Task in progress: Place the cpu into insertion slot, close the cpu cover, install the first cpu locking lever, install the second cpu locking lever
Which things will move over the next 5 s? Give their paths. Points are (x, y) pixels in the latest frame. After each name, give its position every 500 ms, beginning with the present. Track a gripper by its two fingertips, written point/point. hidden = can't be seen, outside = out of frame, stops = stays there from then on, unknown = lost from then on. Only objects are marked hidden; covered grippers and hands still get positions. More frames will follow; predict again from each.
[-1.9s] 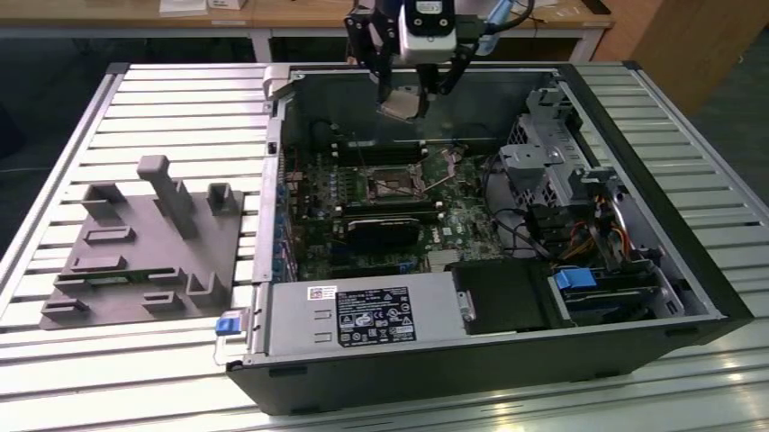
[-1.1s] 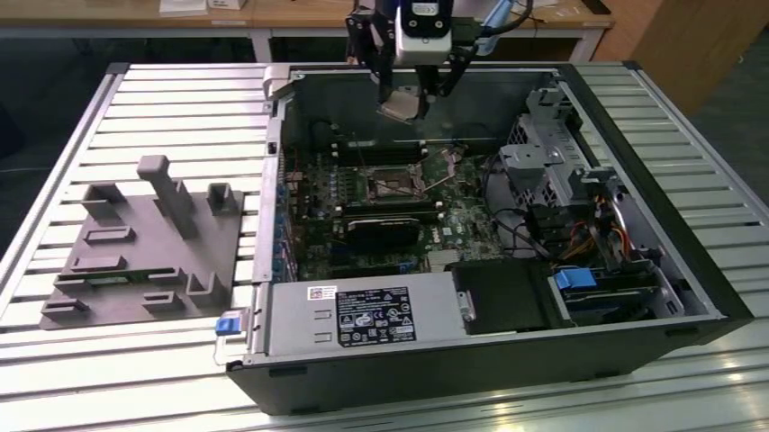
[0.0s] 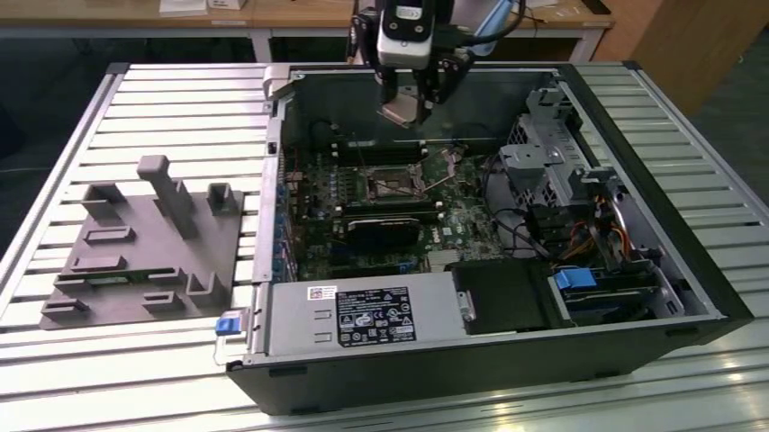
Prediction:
silver CPU chip: (402, 110) (402, 111) (402, 112) (402, 113) (402, 116) (402, 119) (401, 124) (401, 128) (401, 131) (400, 134) (399, 140)
gripper: (420, 130)/(391, 114) (420, 131)/(393, 114) (420, 133)/(394, 114) (419, 134)/(396, 115) (419, 137)/(397, 117) (418, 142)/(400, 120) (417, 146)/(401, 124) (415, 150)/(402, 127) (414, 154)/(404, 130) (412, 157)/(403, 134) (411, 160)/(402, 137)

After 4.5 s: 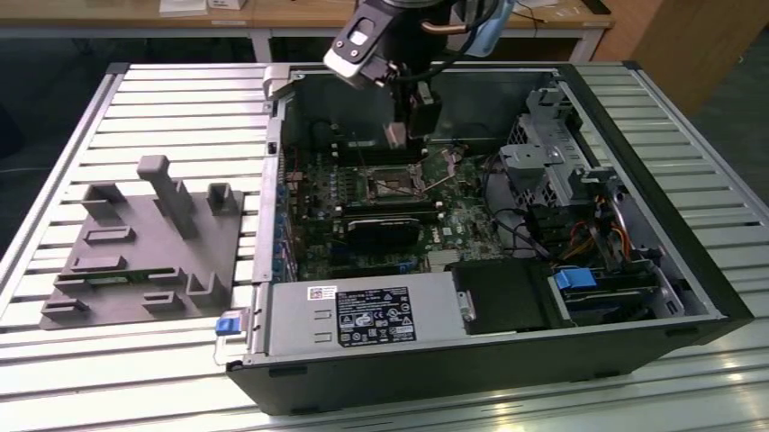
silver CPU chip: (400, 134) (399, 140) (398, 146) (398, 150) (397, 152) (396, 154) (396, 156) (396, 157) stops
gripper: (412, 157)/(403, 134) (411, 160)/(402, 137) (408, 174)/(401, 151) (406, 172)/(399, 150) (405, 175)/(400, 153) (405, 175)/(399, 153) (404, 176)/(399, 154) (404, 177)/(398, 155) (403, 181)/(398, 159) stops

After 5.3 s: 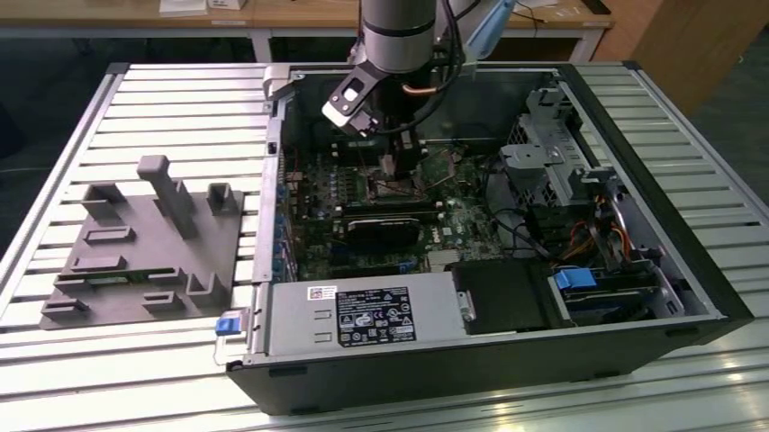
silver CPU chip: (395, 164) (395, 166) (394, 168) (394, 169) (394, 170) (394, 172) (394, 175) stops
gripper: (401, 185)/(396, 164) (400, 188)/(395, 167) (399, 189)/(394, 168) (399, 189)/(394, 168) (399, 190)/(394, 169) (399, 192)/(394, 171) (398, 197)/(394, 175) stops

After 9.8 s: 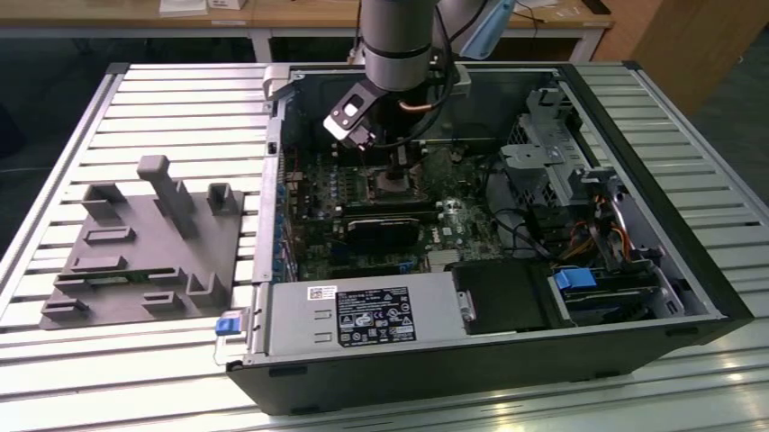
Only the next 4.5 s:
gripper: (396, 184)/(395, 184) (396, 183)/(396, 183) (396, 183)/(396, 182) (396, 182)/(396, 181) (396, 179)/(396, 179) (397, 175)/(397, 174) (398, 167)/(398, 166) (398, 165)/(398, 164) (399, 168)/(399, 167) (408, 168)/(408, 167)

